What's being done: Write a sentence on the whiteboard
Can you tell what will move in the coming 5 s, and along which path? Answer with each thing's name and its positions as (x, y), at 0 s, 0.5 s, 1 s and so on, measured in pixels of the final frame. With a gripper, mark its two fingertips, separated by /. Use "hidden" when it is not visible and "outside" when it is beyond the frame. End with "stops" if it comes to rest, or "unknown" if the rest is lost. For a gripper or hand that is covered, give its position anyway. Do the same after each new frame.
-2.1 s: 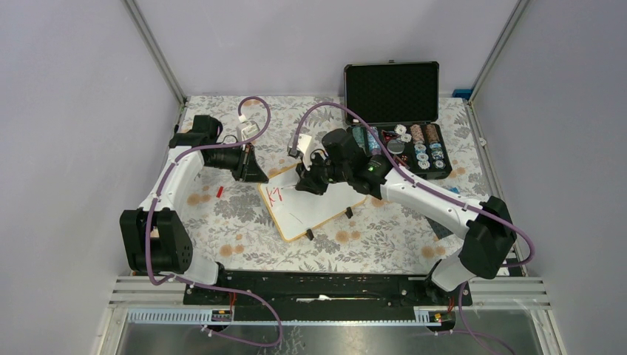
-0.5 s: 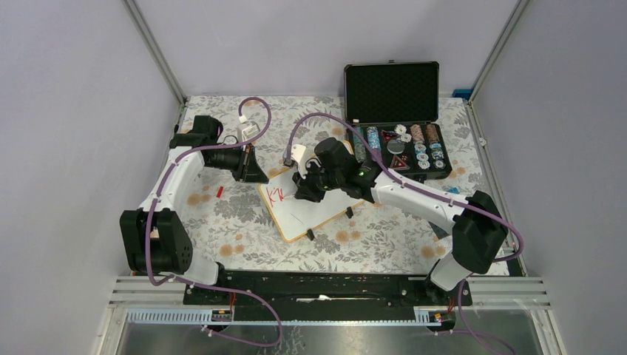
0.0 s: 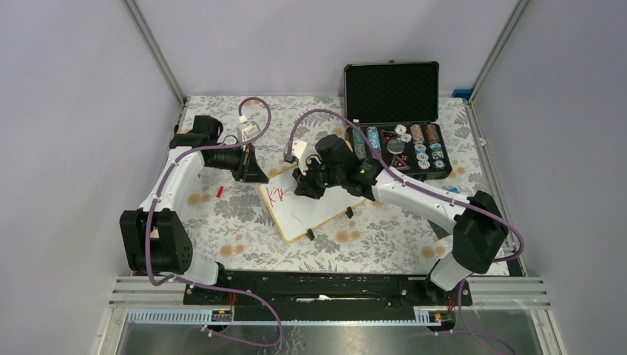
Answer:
red-ink marker with white barrel: (292, 192) (293, 188) (296, 191) (298, 192) (301, 187) (301, 187) (299, 188) (297, 188) (298, 192) (299, 191) (300, 181)
robot's right gripper: (296, 191)/(297, 189) (298, 186)/(299, 185) (300, 190)/(301, 189) (302, 190)/(303, 189) (305, 186)/(306, 184) (305, 186)/(306, 185) (303, 185)/(304, 183) (301, 187)/(302, 185) (303, 193)/(303, 191) (304, 191)/(305, 190) (305, 181)/(306, 179)

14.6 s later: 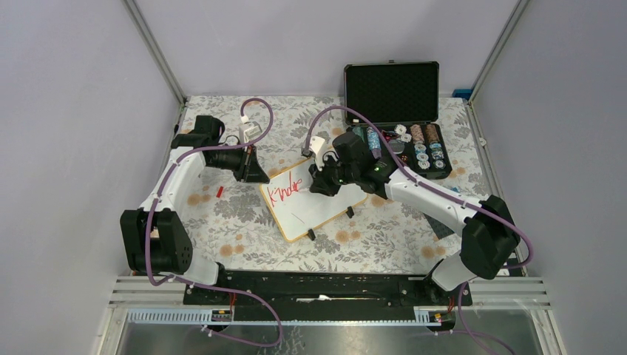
red-ink marker with white barrel: (308, 189) (312, 189) (315, 185) (316, 180) (315, 180) (316, 185) (317, 187) (316, 189) (319, 187) (323, 173) (320, 175)
robot's right gripper: (311, 188)/(312, 187) (316, 187)/(317, 186) (320, 184)/(321, 182) (321, 178)/(322, 177) (318, 176)/(319, 175) (320, 183)/(321, 182) (322, 184)/(323, 183) (318, 189)/(319, 188) (326, 181)/(327, 180) (327, 172)/(328, 170) (325, 174)/(326, 173)

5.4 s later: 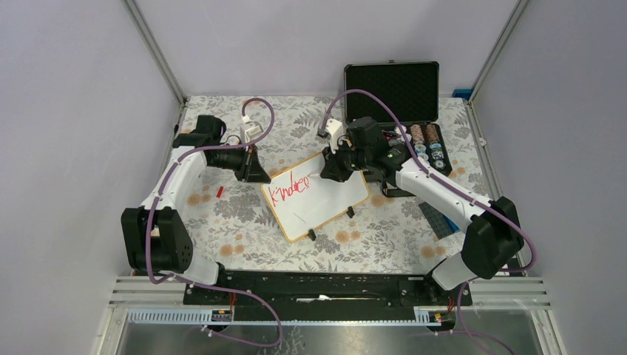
red-ink marker with white barrel: (317, 176) (319, 179) (321, 181) (318, 186) (317, 197) (308, 209) (301, 216) stops
robot's right gripper: (322, 174)/(323, 173) (324, 178)/(324, 177) (326, 179)/(327, 178) (323, 185)/(324, 183) (320, 195)/(321, 193) (312, 209)/(312, 207) (305, 215)/(305, 214) (302, 218)/(302, 216) (302, 215)/(303, 213) (303, 219)/(304, 218) (304, 222)/(304, 220)

